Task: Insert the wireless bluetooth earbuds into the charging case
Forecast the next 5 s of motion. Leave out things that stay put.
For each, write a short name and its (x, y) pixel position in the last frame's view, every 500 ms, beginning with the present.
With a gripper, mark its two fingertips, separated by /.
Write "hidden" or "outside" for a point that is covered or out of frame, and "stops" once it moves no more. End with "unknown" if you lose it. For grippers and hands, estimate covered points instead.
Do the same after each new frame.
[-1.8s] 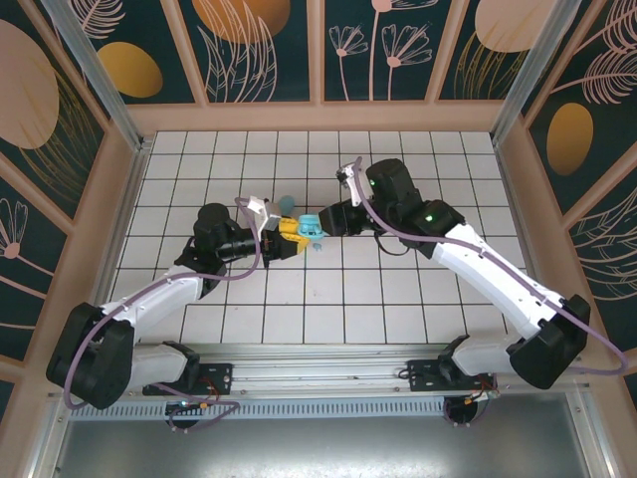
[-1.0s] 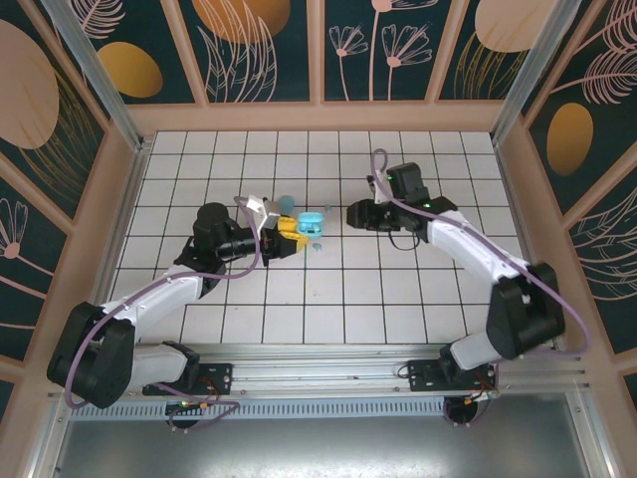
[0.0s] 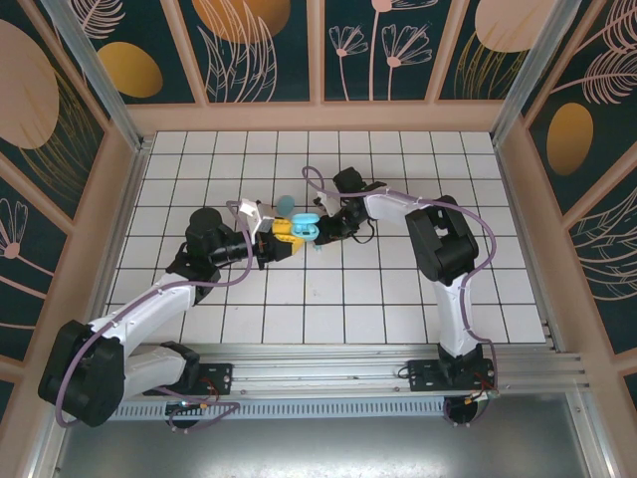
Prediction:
light blue earbud: (317, 246) hidden hidden hidden hidden (387, 255) hidden hidden hidden hidden hidden
robot's right gripper: (314, 242)/(322, 240) (313, 247)/(320, 245) (314, 247)/(320, 245) (322, 249)/(327, 248) (385, 252)/(390, 254) (387, 247)/(398, 252) (390, 254)/(398, 255) (384, 254)/(392, 255) (385, 254)/(390, 254) (385, 249)/(389, 250) (373, 222)/(376, 222)

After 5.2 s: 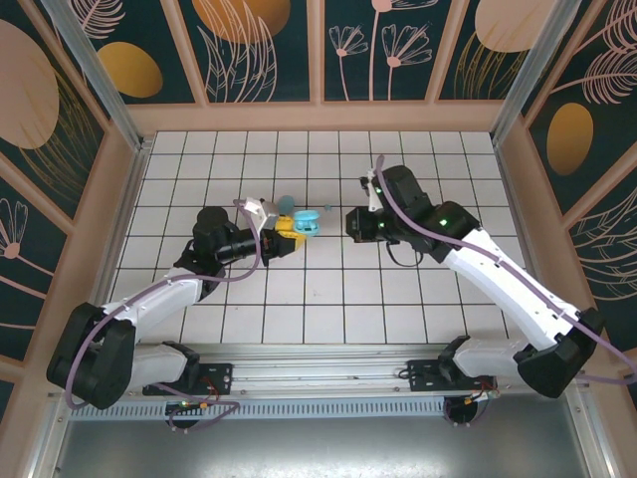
robot's right gripper: (350, 224)/(353, 224) (317, 223)/(319, 223) (309, 216)/(311, 216) (305, 217)/(307, 217) (302, 217)/(305, 216) (297, 218)/(305, 217) (293, 217)/(306, 216) (311, 186)/(325, 186) (311, 212)/(325, 212) (331, 209)/(348, 212) (313, 211)/(325, 218)

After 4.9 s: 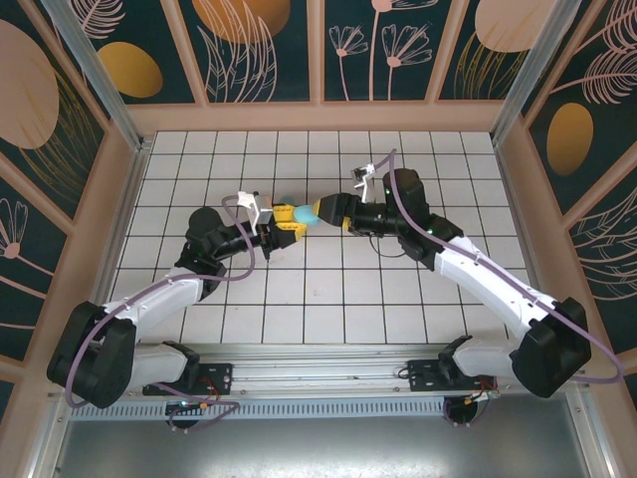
light blue charging case: (307, 214) (305, 210) (330, 198) (382, 213) (390, 226) (391, 225) (391, 225) (391, 225) (391, 225) hidden hidden
light blue charging case: (286, 205) (286, 205) (286, 205) (286, 205) hidden hidden hidden (286, 205) (288, 205) (301, 206) (317, 205)
robot's left gripper: (301, 214)/(304, 223) (300, 212)/(303, 220) (287, 198)/(305, 229) (250, 177)/(283, 193) (256, 167)/(286, 184) (265, 182)/(290, 195) (268, 197)/(290, 209) (274, 204)/(291, 212) (281, 212)/(287, 216) (301, 209)/(307, 215) (315, 205)/(320, 213)
robot's right gripper: (314, 209)/(327, 215) (308, 210)/(312, 213) (335, 197)/(337, 199) (398, 222)/(401, 225) (391, 222)/(399, 228) (393, 220)/(412, 227) (394, 210)/(413, 217) (394, 212)/(413, 220) (392, 203)/(410, 212) (341, 219)/(355, 226) (323, 212)/(336, 220)

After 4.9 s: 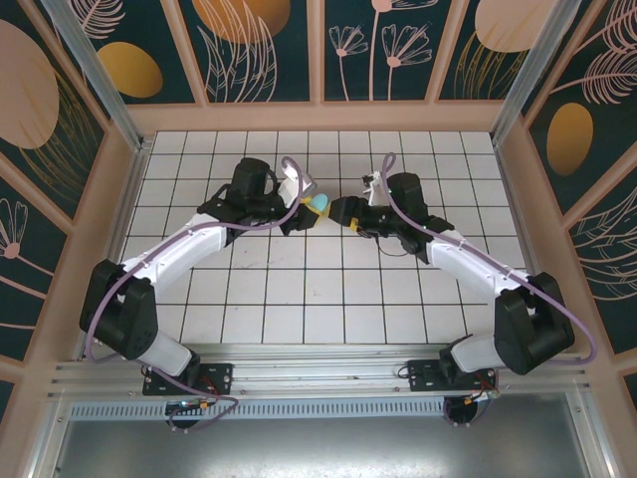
light blue charging case: (317, 204) (316, 208) (316, 212) (323, 203) (331, 194) (330, 191) (326, 193) (325, 193) (325, 192) (327, 191) (324, 202)
robot's left gripper: (315, 205)/(320, 213) (311, 211)/(316, 219) (312, 214)/(316, 222) (305, 208)/(315, 224) (304, 190)/(318, 209) (315, 190)/(324, 212) (320, 192)/(326, 207) (321, 191)/(327, 206) (321, 190)/(327, 205) (324, 194)/(327, 203) (319, 204)/(322, 213)
robot's right gripper: (326, 212)/(339, 220) (320, 208)/(333, 215) (313, 215)/(325, 222) (315, 212)/(318, 215) (336, 192)/(337, 197) (334, 189)/(334, 194) (329, 192)/(329, 197) (328, 191)/(328, 196) (329, 191)/(329, 196) (330, 189)/(330, 199) (358, 175)/(364, 177)

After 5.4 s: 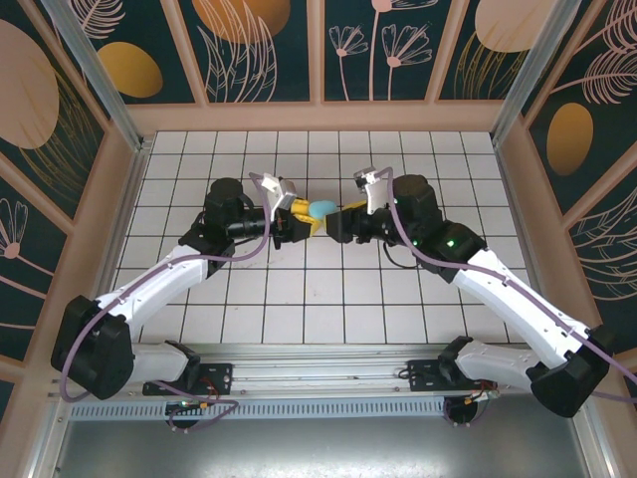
light blue charging case: (322, 209) (322, 213) (322, 216) (322, 216) (322, 216) (323, 217) (323, 217) (324, 220) (325, 222) (325, 220) (322, 215)
robot's right gripper: (326, 218)/(345, 210) (325, 224)/(344, 211) (324, 232)/(342, 216) (333, 227)/(354, 211) (336, 221)/(356, 207) (330, 235)/(344, 216) (330, 227)/(345, 211) (333, 206)/(350, 193) (332, 229)/(344, 209) (324, 231)/(333, 214) (323, 223)/(334, 209)

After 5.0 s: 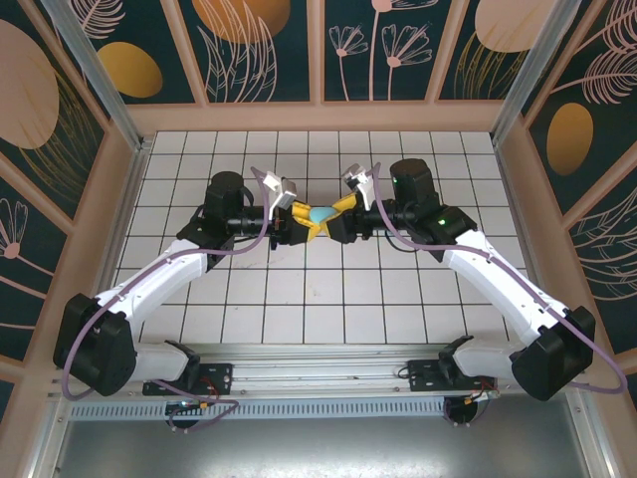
light blue charging case: (322, 215) (323, 216) (323, 215) (322, 212) (318, 215) (316, 218) (316, 219) (316, 220) (315, 220) (312, 219) (310, 219)
robot's left gripper: (319, 219)/(320, 227) (319, 223)/(320, 231) (319, 222)/(320, 230) (318, 220)/(320, 228) (313, 223)/(315, 231) (310, 227)/(312, 235) (311, 229)/(314, 236) (311, 229)/(314, 236) (309, 227)/(312, 234) stops
robot's right gripper: (323, 223)/(334, 209) (325, 203)/(339, 190) (325, 199)/(341, 186) (330, 199)/(347, 185) (349, 175)/(366, 173) (327, 191)/(334, 191) (325, 199)/(331, 198) (324, 208)/(332, 207) (324, 209)/(331, 207) (318, 214)/(322, 213) (326, 214)/(331, 213)

